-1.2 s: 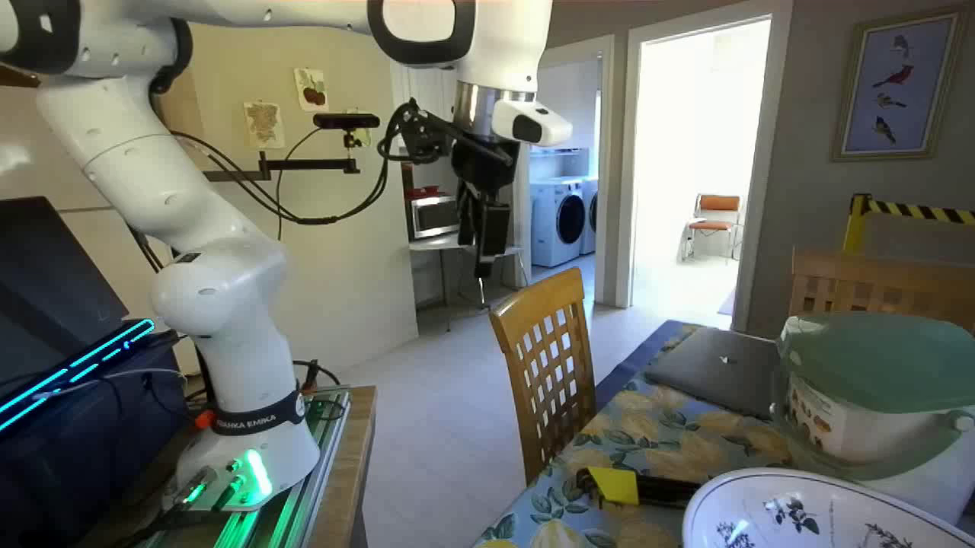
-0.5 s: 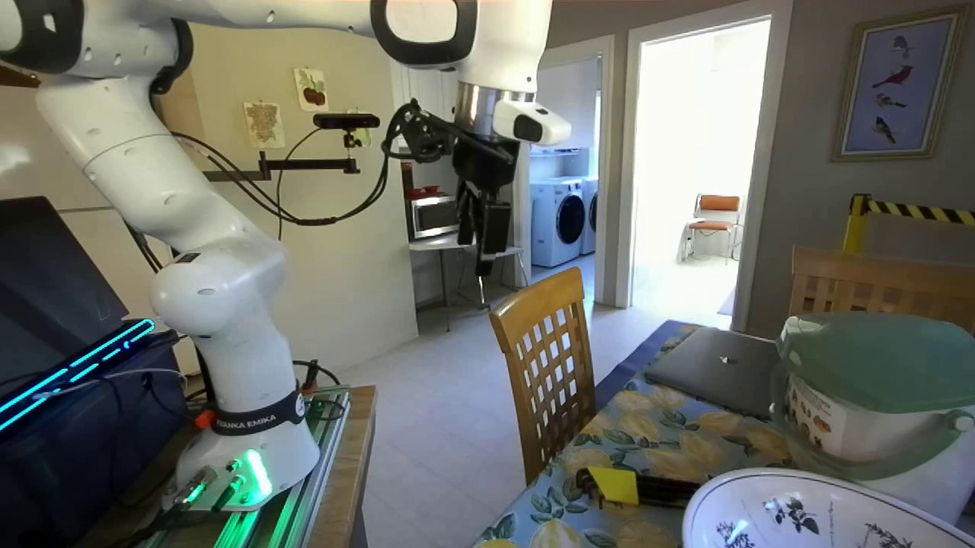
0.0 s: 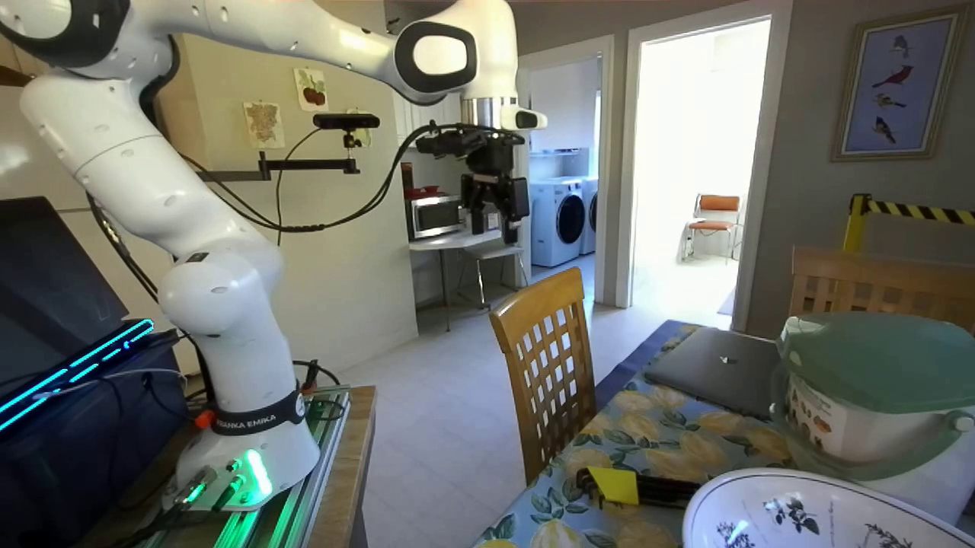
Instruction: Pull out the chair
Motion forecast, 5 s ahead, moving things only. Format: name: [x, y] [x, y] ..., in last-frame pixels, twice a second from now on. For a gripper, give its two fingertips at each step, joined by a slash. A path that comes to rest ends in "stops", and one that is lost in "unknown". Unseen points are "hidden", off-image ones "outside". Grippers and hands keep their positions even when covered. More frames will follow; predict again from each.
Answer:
wooden lattice-back chair: [579, 432] [579, 432] [579, 432] [579, 432] [579, 432] [579, 432] [579, 432] [578, 432] [569, 430] [549, 427] [524, 423]
gripper: [512, 243]/[481, 235] [523, 243]/[490, 248] [518, 248]/[485, 252] [509, 271]/[478, 272] [520, 284]/[489, 284] [528, 299]/[504, 299] [526, 304]/[511, 305] [523, 304]/[513, 305] [514, 302]/[504, 302] [493, 297]/[483, 296] [466, 292]/[457, 291]

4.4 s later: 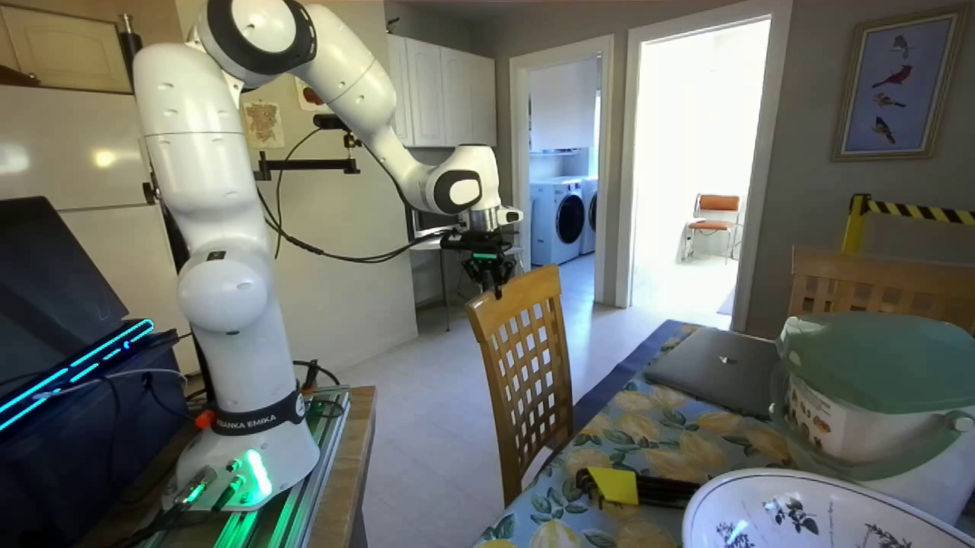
wooden lattice-back chair: [554, 428] [529, 424] [504, 420] [486, 416] [479, 416] stops
gripper: [498, 297]/[489, 297] [471, 293]/[462, 292] [443, 290]/[434, 289] [422, 288]/[413, 287] [418, 289]/[408, 288] [415, 290]/[406, 289] [417, 274]/[396, 276] [425, 252]/[397, 257] [439, 244]/[412, 241] [451, 237]/[432, 226] [459, 237]/[449, 224]

